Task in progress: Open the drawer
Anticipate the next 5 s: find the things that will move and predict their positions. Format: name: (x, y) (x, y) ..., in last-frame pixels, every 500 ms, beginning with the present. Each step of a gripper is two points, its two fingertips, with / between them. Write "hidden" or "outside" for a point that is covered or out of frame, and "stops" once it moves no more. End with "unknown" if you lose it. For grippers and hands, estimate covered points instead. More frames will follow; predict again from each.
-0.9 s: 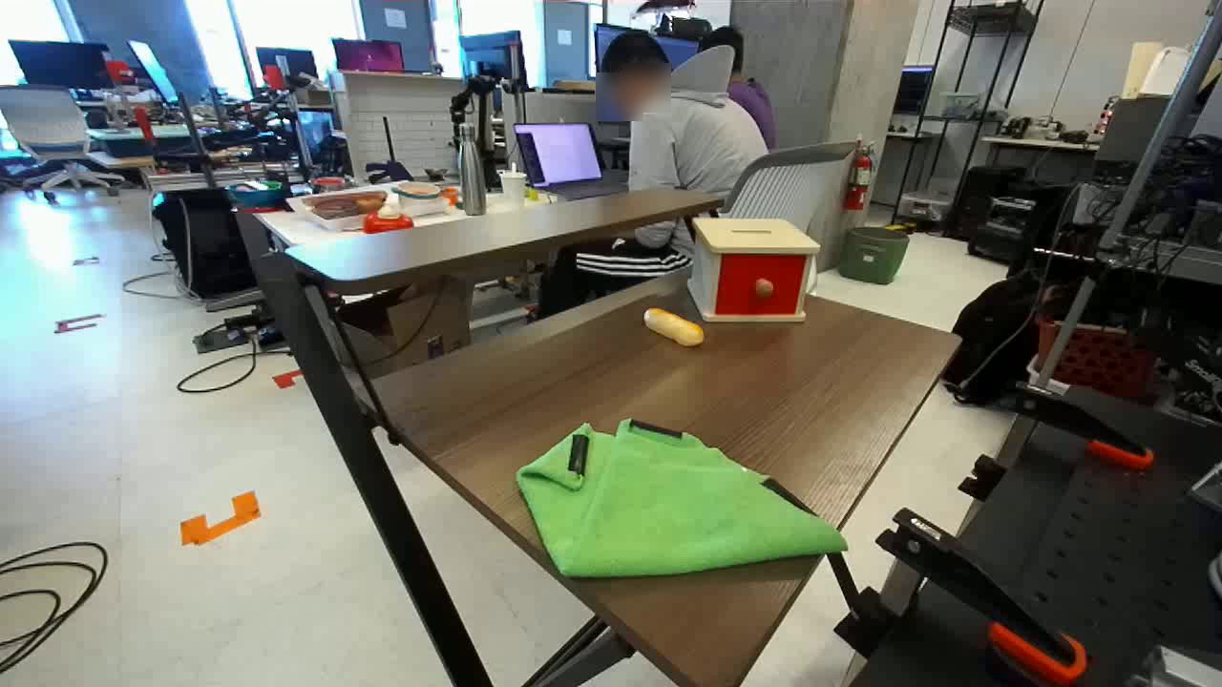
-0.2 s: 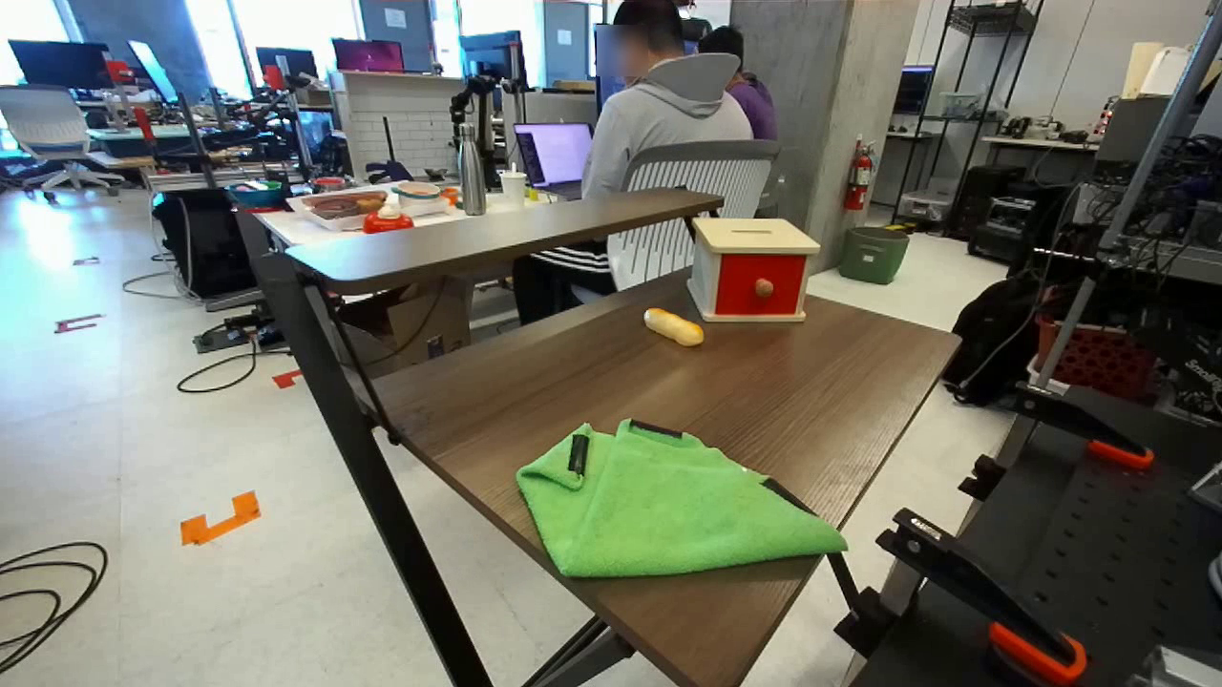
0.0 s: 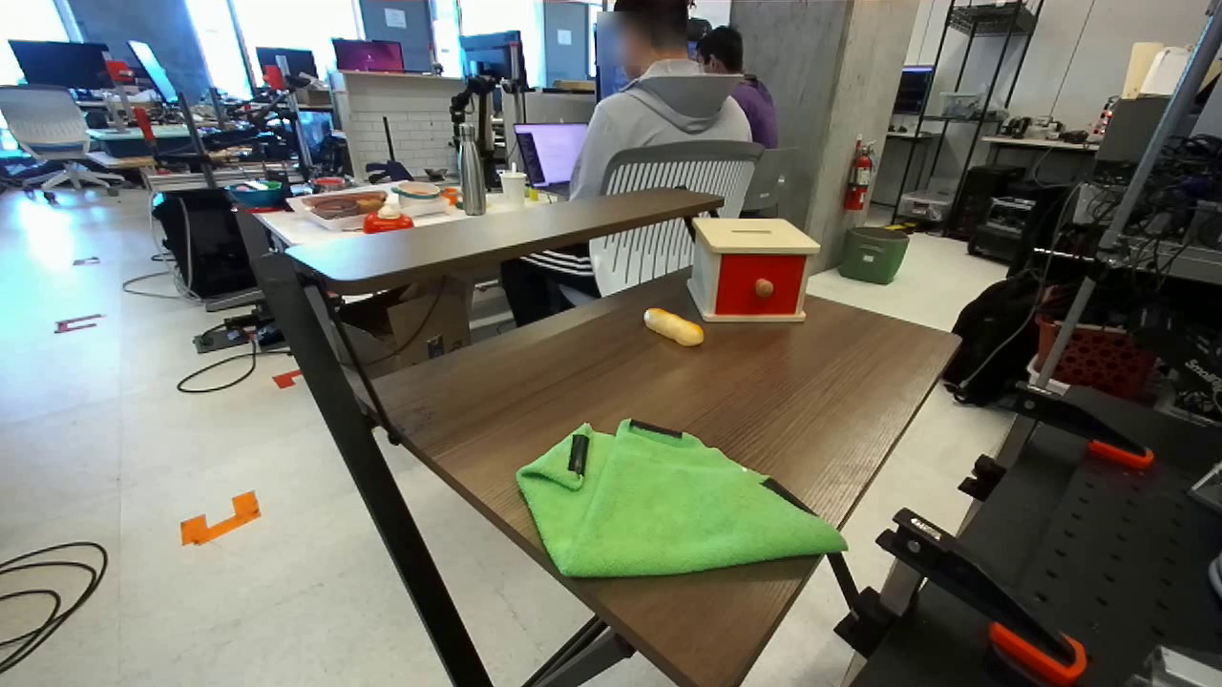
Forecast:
red wooden drawer: (754, 279) (754, 279) (754, 279) (754, 279) (754, 279) (754, 279) (754, 279) (754, 279) (754, 279) (761, 285) (775, 300)
gripper: outside (1110, 26)/(1045, 10) (940, 105)/(860, 91) (851, 192)/(774, 180) (835, 253)/(764, 246) (828, 282)/(759, 281) (814, 288)/(748, 288) (792, 295)/(746, 295) (773, 299)/(755, 300) (781, 310)/(762, 311) (811, 331)/(785, 334)

